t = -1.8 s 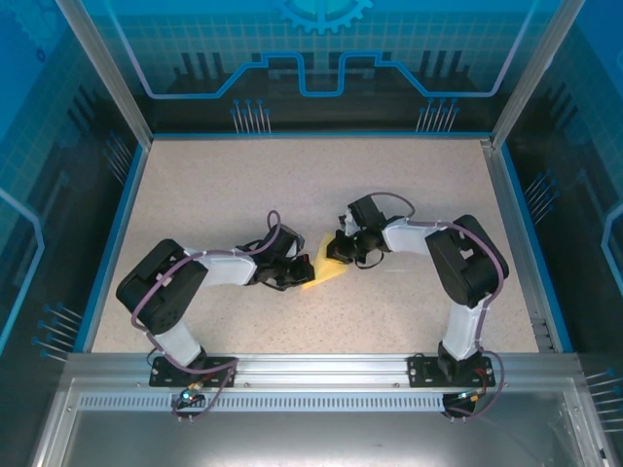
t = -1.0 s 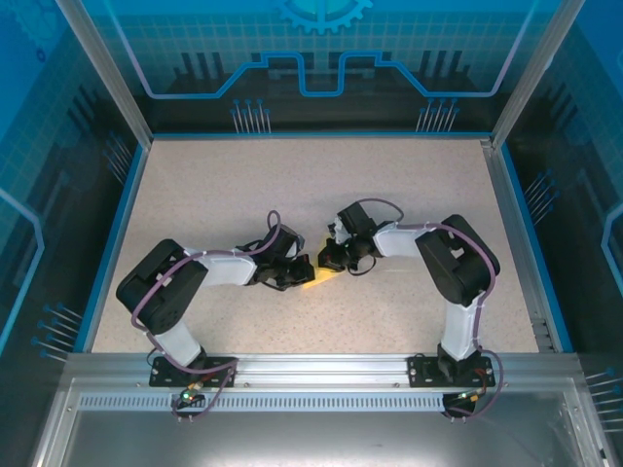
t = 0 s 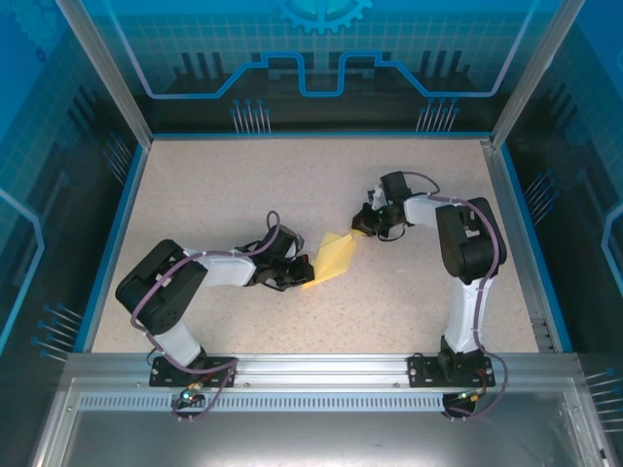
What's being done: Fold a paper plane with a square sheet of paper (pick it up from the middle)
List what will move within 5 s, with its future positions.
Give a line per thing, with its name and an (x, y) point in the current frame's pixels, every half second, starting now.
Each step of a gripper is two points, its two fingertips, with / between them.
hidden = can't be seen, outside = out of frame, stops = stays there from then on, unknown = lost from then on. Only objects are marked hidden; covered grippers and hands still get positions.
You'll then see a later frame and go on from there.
yellow folded paper: (331, 258) (331, 258) (331, 258) (331, 258) (331, 258) (331, 258) (330, 258) (327, 258) (321, 253) (319, 226) (319, 227)
robot's left gripper: (311, 279)/(312, 278) (312, 279)/(312, 279) (312, 279)/(312, 279) (312, 279)/(312, 279) (310, 267)/(319, 265) (286, 260)/(312, 253) (291, 267)/(314, 259) (293, 265)/(315, 256) (287, 263)/(306, 247) (305, 244)/(315, 229) (313, 239)/(317, 232)
robot's right gripper: (352, 230)/(352, 230) (356, 212)/(356, 212) (325, 259)/(325, 259) (347, 243)/(347, 243) (366, 227)/(375, 231) (340, 250)/(359, 259) (333, 254)/(344, 262) (327, 251)/(332, 255) (321, 241)/(321, 241) (324, 215)/(324, 215) (323, 216)/(323, 216)

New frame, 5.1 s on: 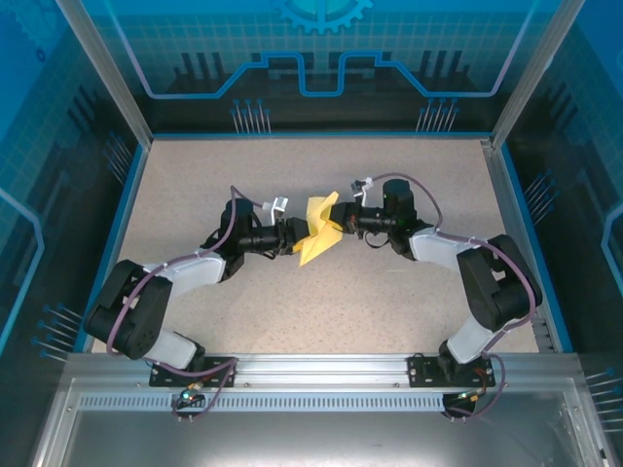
yellow folded paper: (319, 228) (318, 231) (280, 227) (282, 240) (286, 246) (286, 246) (290, 248) (300, 251) stops
robot's left gripper: (313, 239)/(317, 233) (311, 241)/(312, 240) (275, 235)/(276, 235) (272, 247)/(278, 250) (277, 238)/(301, 237) (224, 249)/(249, 231) (220, 250)/(242, 228) (228, 251)/(250, 231) (240, 260)/(263, 241) (249, 263)/(272, 244) (256, 266)/(278, 247)
robot's right gripper: (323, 217)/(323, 217) (333, 215)/(340, 225) (363, 225)/(382, 235) (375, 235)/(395, 245) (357, 242)/(380, 250) (266, 257)/(285, 255) (265, 264)/(280, 262) (302, 272)/(312, 263) (306, 257)/(323, 239) (310, 250)/(326, 239) (316, 253)/(334, 242)

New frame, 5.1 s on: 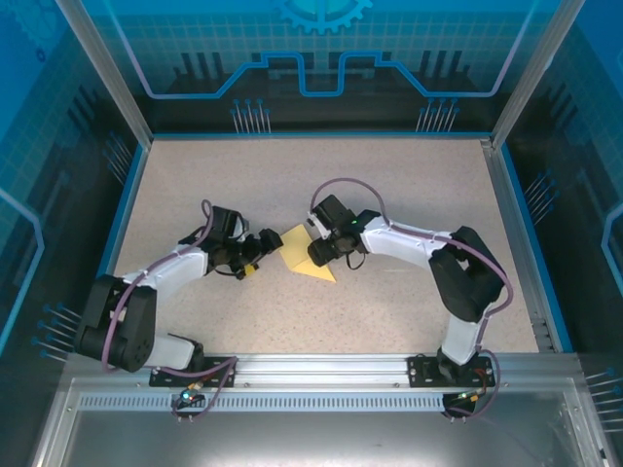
robot's left gripper: (258, 266)/(280, 247) (273, 270)/(291, 254) (291, 269)/(304, 258) (295, 269)/(303, 259) (300, 262)/(301, 262) (301, 261)/(301, 260) (303, 256)/(303, 256) (302, 257)/(303, 257) (302, 257)/(303, 257) (291, 256)/(301, 244) (267, 257)/(277, 243)
robot's right gripper: (317, 255)/(335, 244) (322, 260)/(339, 251) (324, 260)/(338, 254) (324, 260)/(338, 254) (321, 260)/(338, 254) (324, 248)/(345, 232) (309, 274)/(319, 256) (305, 271)/(311, 260) (307, 260)/(310, 254) (307, 260)/(307, 260) (314, 258)/(314, 258)

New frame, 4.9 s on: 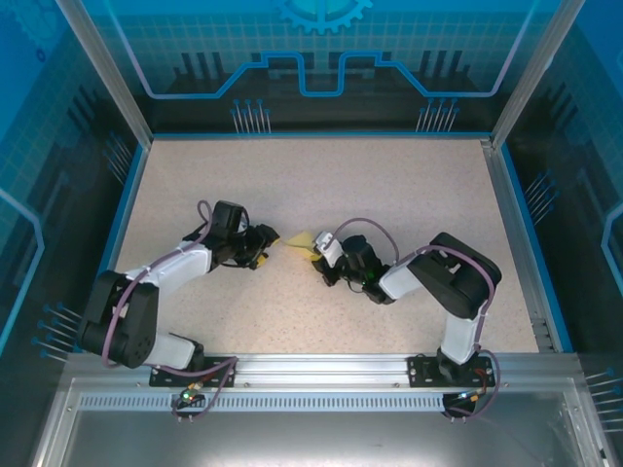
yellow folded paper: (312, 249) (315, 248) (319, 251) (323, 252) (327, 251) (329, 250) stops
robot's left gripper: (266, 256)/(277, 241) (282, 259)/(291, 247) (296, 257)/(303, 250) (299, 254)/(305, 249) (305, 248)/(310, 243) (311, 247)/(316, 243) (313, 246)/(317, 243) (317, 246)/(321, 242) (320, 243)/(324, 240) (321, 243)/(325, 240) (320, 249)/(324, 245)
robot's right gripper: (313, 258)/(313, 258) (318, 251)/(318, 251) (317, 252)/(317, 252) (323, 256)/(323, 256) (326, 255)/(326, 255) stops

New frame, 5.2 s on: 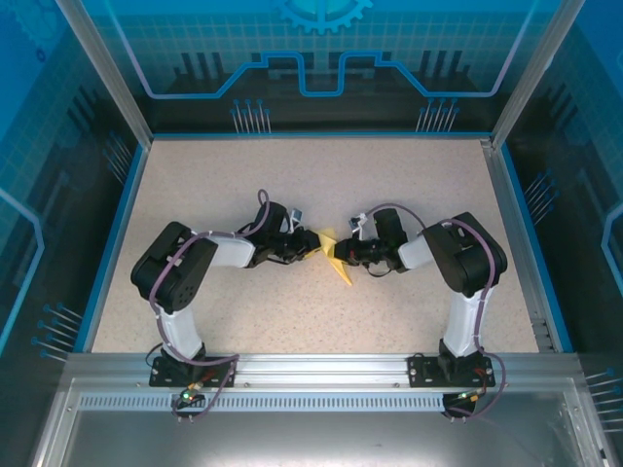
robot's left gripper: (318, 249)/(322, 246) (322, 246)/(325, 243) (321, 249)/(325, 246) (322, 248)/(325, 246) (321, 249)/(325, 246) (321, 249)/(325, 246) (321, 249)/(325, 246) (321, 249)/(325, 246) (321, 249)/(326, 245) (327, 243)/(332, 239) (330, 253)/(335, 249)
robot's right gripper: (329, 255)/(329, 255) (330, 257)/(330, 257) (330, 257)/(330, 257) (329, 256)/(330, 256) (329, 252)/(333, 255) (336, 261)/(340, 263) (339, 264)/(341, 264) stops

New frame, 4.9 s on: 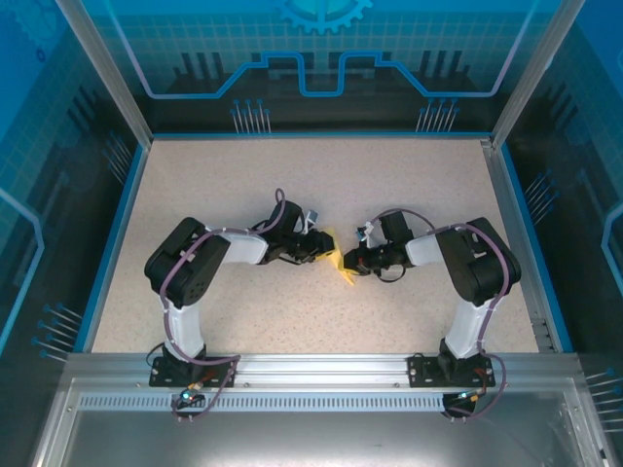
robot's right gripper: (340, 268)/(340, 268) (340, 268)/(340, 268) (340, 268)/(340, 268) (341, 267)/(344, 269) (344, 273)/(346, 274) (344, 277)/(346, 278) (343, 257)/(345, 257) (330, 266)/(330, 266) (337, 273)/(337, 273) (340, 276)/(340, 276) (352, 290)/(352, 290)

